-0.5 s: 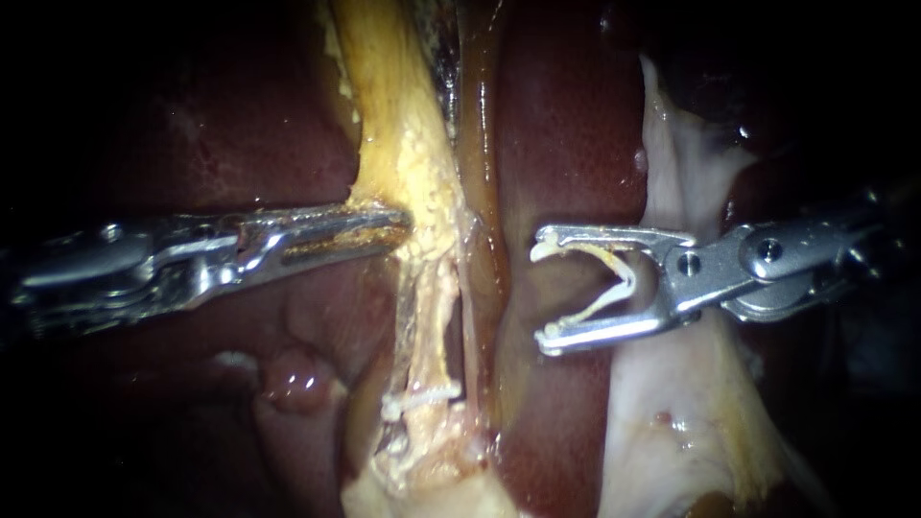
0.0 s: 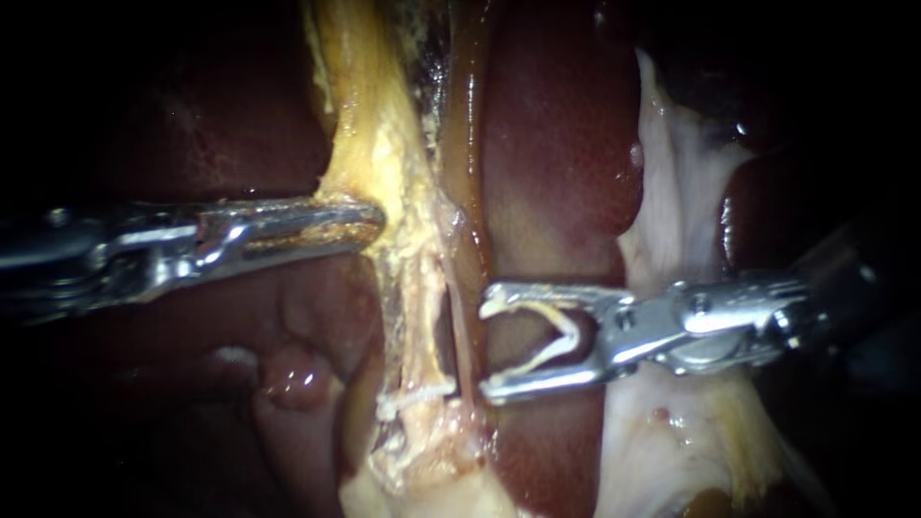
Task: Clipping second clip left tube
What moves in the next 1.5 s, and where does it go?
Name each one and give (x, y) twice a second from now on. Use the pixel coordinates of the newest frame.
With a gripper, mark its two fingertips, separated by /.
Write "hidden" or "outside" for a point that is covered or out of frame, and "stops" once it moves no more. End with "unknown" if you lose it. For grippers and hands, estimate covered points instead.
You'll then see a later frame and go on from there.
white surgical clip: (531, 341) (469, 368) (426, 396) (401, 409)
yellowish duct tissue: (391, 216) (374, 219) stops
left gripper: (381, 214)/(378, 235) (360, 223)/(355, 249) stops
right gripper: (485, 294)/(484, 390) (430, 329)/(427, 413) (398, 357)/(385, 444) (364, 392)/(356, 438)

